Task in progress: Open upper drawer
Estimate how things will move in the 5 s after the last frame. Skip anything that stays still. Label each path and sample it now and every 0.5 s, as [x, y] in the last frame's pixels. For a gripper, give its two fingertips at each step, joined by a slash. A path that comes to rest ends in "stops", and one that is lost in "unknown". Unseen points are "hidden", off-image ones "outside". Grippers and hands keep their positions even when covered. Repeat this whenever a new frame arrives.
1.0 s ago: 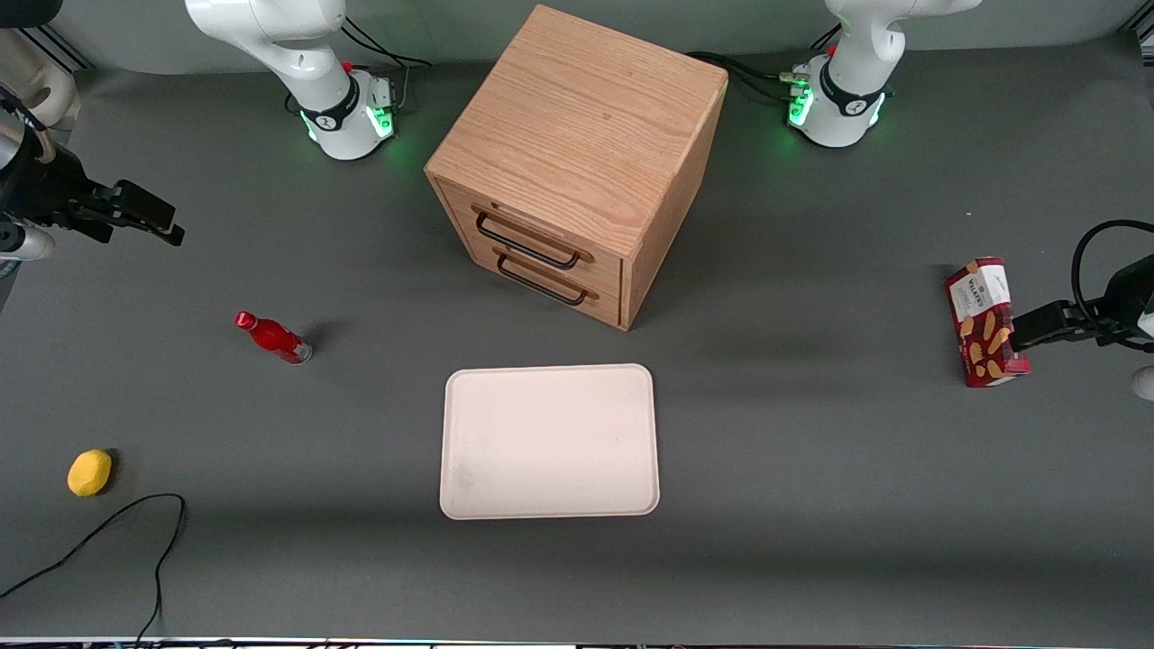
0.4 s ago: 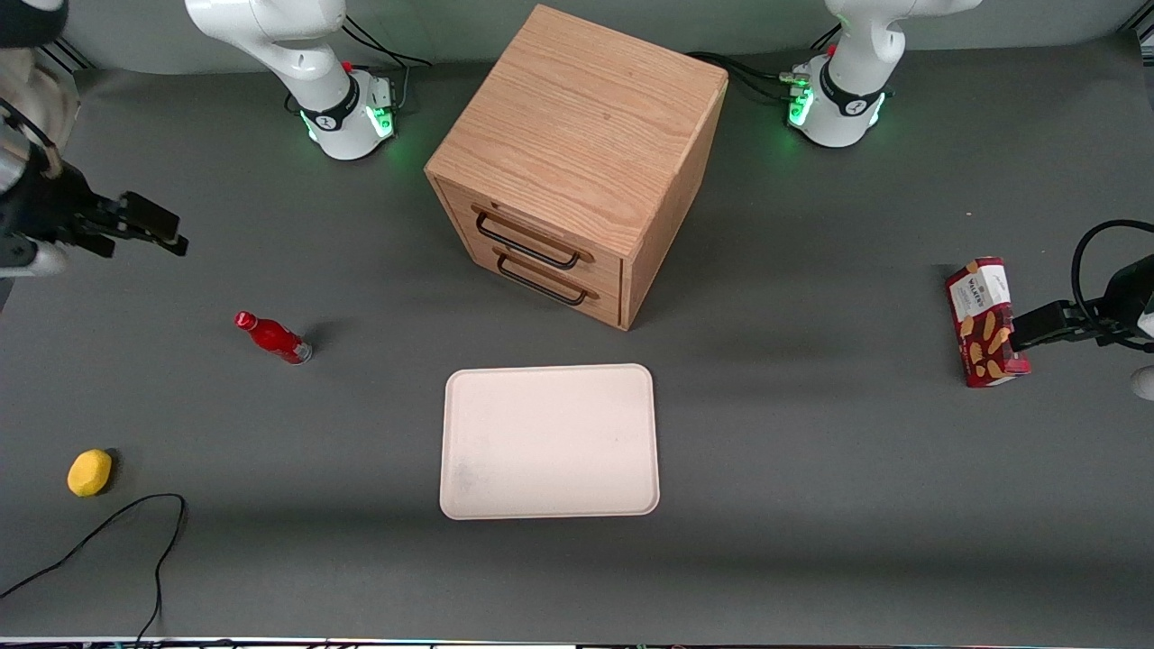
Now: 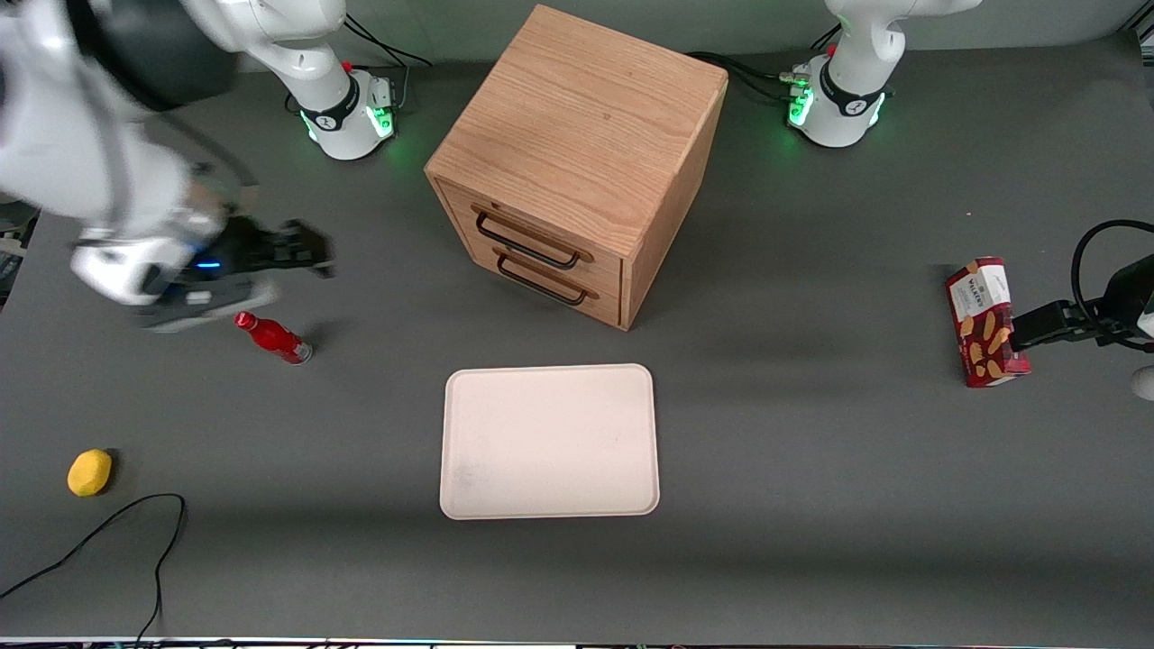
wooden upper drawer with black handle: [566, 180] [566, 180] [566, 180] [566, 180] [566, 180] [544, 220] [509, 279] [497, 300] stops
gripper: [260, 290]/[325, 271] [432, 255]/[482, 211] [468, 265]/[506, 216] [488, 285]/[523, 238] [492, 295]/[526, 250] [450, 347]/[486, 302] [395, 405]/[438, 361] [377, 423]/[423, 382] [382, 422]/[427, 382] [382, 408]/[421, 363] [323, 401]/[370, 354]

